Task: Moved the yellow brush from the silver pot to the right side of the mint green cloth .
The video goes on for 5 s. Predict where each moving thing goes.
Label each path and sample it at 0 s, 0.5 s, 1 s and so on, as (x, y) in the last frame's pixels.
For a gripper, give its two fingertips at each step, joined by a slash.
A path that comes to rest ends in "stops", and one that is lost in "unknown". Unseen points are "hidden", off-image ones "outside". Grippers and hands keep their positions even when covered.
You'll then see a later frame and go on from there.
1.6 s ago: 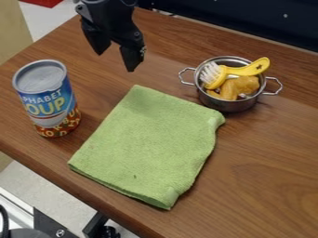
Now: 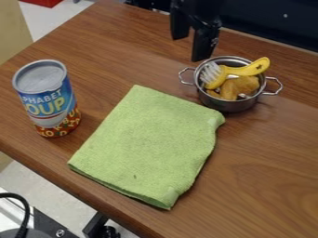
yellow brush: (232, 73) (232, 73) (232, 73) (232, 73) (231, 74) (231, 72) (228, 65) (221, 54) (215, 55) (213, 79) (216, 119)
black robot gripper: (176, 39)/(197, 61) (194, 48)/(212, 69) (212, 58)/(227, 78) (220, 66)/(233, 86) (221, 72)/(233, 89) (224, 76)/(232, 88) (224, 74)/(229, 81) (217, 62)/(224, 69) (210, 65)/(221, 72) (207, 91)/(220, 99) (209, 131)/(226, 139)

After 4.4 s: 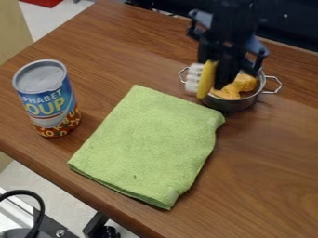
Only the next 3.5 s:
yellow brush: (213, 71) (214, 112) (224, 149) (229, 170) (230, 182) stops
black robot gripper: (207, 82)/(220, 89) (208, 125)/(224, 132) (213, 156)/(235, 165) (216, 170)/(243, 180) (209, 172)/(248, 189) (203, 161)/(252, 181) (207, 135)/(259, 152) (175, 97)/(220, 116)

